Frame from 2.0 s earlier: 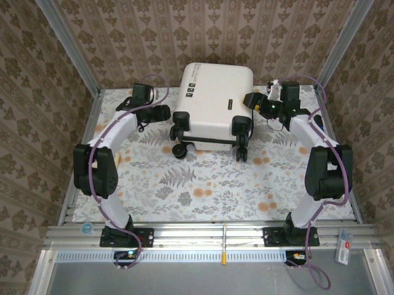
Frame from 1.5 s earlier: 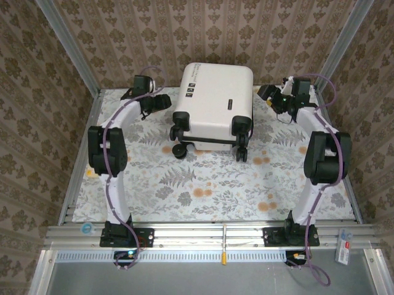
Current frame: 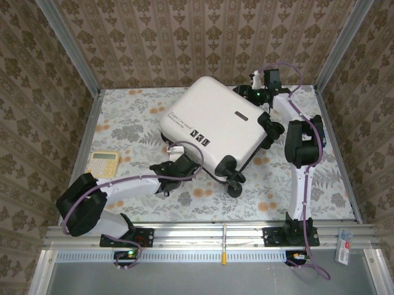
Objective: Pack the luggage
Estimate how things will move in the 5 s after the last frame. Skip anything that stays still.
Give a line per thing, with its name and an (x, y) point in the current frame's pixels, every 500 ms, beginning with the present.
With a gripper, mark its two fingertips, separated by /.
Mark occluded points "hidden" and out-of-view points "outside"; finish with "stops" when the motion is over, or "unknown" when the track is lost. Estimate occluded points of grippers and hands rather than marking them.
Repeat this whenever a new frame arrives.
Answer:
white wheeled suitcase: (216, 130) (218, 132) (219, 133) (219, 133) (219, 133) (212, 132) (195, 131) (185, 130) stops
robot's left gripper: (175, 166)/(188, 165) (181, 152)/(196, 154) (161, 121)/(179, 122) (153, 109)/(167, 106) (164, 110)/(174, 105) (161, 119)/(168, 113) (145, 126)/(156, 121) (137, 131)/(150, 125) (138, 134)/(153, 130) (139, 127)/(155, 126) (137, 128)/(155, 127)
robot's right gripper: (230, 95)/(239, 99) (221, 74)/(230, 78) (248, 80)/(258, 87) (271, 98)/(284, 104) (263, 134)/(276, 140) (248, 127)/(261, 131) (221, 115)/(234, 117) (212, 108)/(226, 110) (215, 103)/(227, 106) (231, 111)/(244, 113) (231, 157)/(244, 152)

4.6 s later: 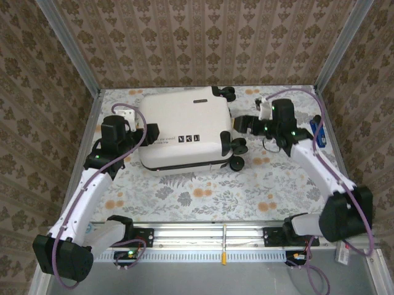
robot's left gripper: (138, 127)/(155, 126) (140, 128)/(158, 128) (163, 126)/(181, 128) (161, 127)/(180, 127) (158, 127)/(177, 127) (153, 128)/(171, 127) (149, 129)/(167, 126) (145, 124)/(163, 122) (152, 109)/(170, 111) (221, 99)/(238, 110) (229, 115)/(243, 128)
robot's right gripper: (233, 121)/(247, 122) (228, 164)/(240, 159) (208, 179)/(217, 173) (209, 167)/(213, 165) (213, 162)/(213, 162) (220, 160)/(220, 160) (230, 157)/(231, 157) (237, 153)/(238, 153) (235, 154)/(235, 154) stops

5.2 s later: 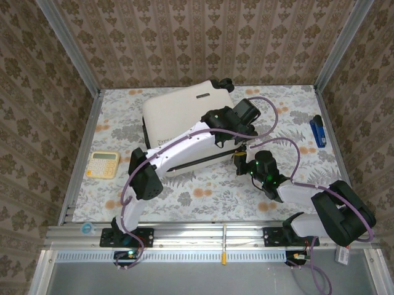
white wheeled suitcase: (192, 127) (191, 127) (187, 127) (173, 128) (171, 128) (170, 127) (170, 127) (169, 126) stops
robot's left gripper: (227, 116)/(241, 128) (227, 117)/(240, 128) (222, 119)/(235, 129) (198, 119)/(211, 129) (197, 119)/(211, 128) (197, 119)/(210, 127) (197, 118)/(211, 126) (198, 119)/(211, 127) (198, 120)/(211, 128) (198, 119)/(211, 127) (152, 122)/(172, 127)
robot's right gripper: (234, 155)/(235, 155) (237, 153)/(237, 153) (231, 155)/(232, 155) (213, 161)/(214, 161) (216, 158)/(216, 158) (220, 154)/(220, 154) (223, 149)/(223, 149) (222, 147)/(222, 147) (221, 146)/(221, 146) (220, 143)/(221, 143) (222, 142)/(222, 142)

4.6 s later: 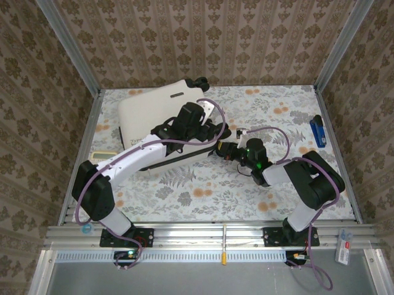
white wheeled suitcase: (167, 125) (167, 125) (169, 123) (174, 117) (177, 114) stops
robot's left gripper: (198, 119)/(210, 127) (136, 124)/(157, 126) (121, 128)/(139, 123) (133, 98)/(146, 96) (168, 96)/(187, 100) (194, 114)/(211, 122) (197, 115)/(212, 124) stops

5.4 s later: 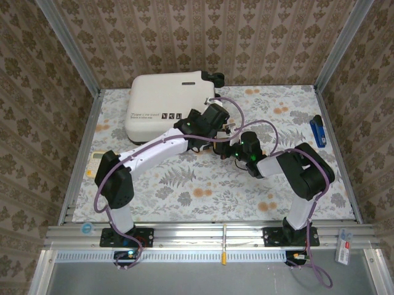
white wheeled suitcase: (172, 113) (170, 112) (168, 112) (166, 112) (164, 113) (164, 113) (166, 113) (175, 113) (192, 111) (197, 110) (197, 110)
robot's left gripper: (195, 116)/(209, 123) (191, 122)/(205, 128) (187, 122)/(201, 127) (183, 119)/(197, 124) (176, 125)/(191, 133) (142, 136)/(159, 137) (146, 143)/(161, 144) (152, 143)/(166, 144) (155, 135)/(169, 136) (164, 135)/(182, 137) (189, 146)/(207, 147)
robot's right gripper: (215, 141)/(215, 141) (213, 147)/(213, 146) (213, 141)/(214, 141) (214, 131)/(214, 131) (213, 135)/(217, 134) (209, 124)/(216, 120) (199, 140)/(201, 137) (200, 149)/(204, 145) (194, 152)/(200, 149) (208, 153)/(217, 147) (223, 157)/(233, 154)

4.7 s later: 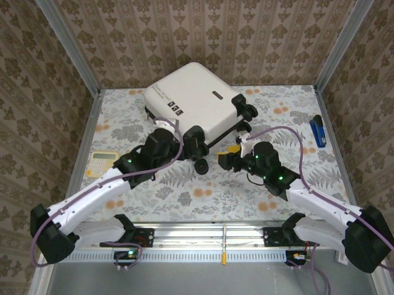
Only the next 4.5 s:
robot's left gripper: (173, 139)/(192, 140) (191, 145)/(210, 145) (193, 145)/(212, 145) (193, 146)/(210, 145) (193, 147)/(209, 146) (196, 142)/(204, 141) (190, 144)/(206, 143) (190, 150)/(209, 147) (195, 149)/(213, 145) (197, 147)/(213, 141)
robot's right gripper: (217, 154)/(227, 149) (221, 159)/(230, 156) (209, 164)/(216, 160) (204, 157)/(210, 153) (205, 153)/(205, 153) (206, 152)/(206, 152) stops

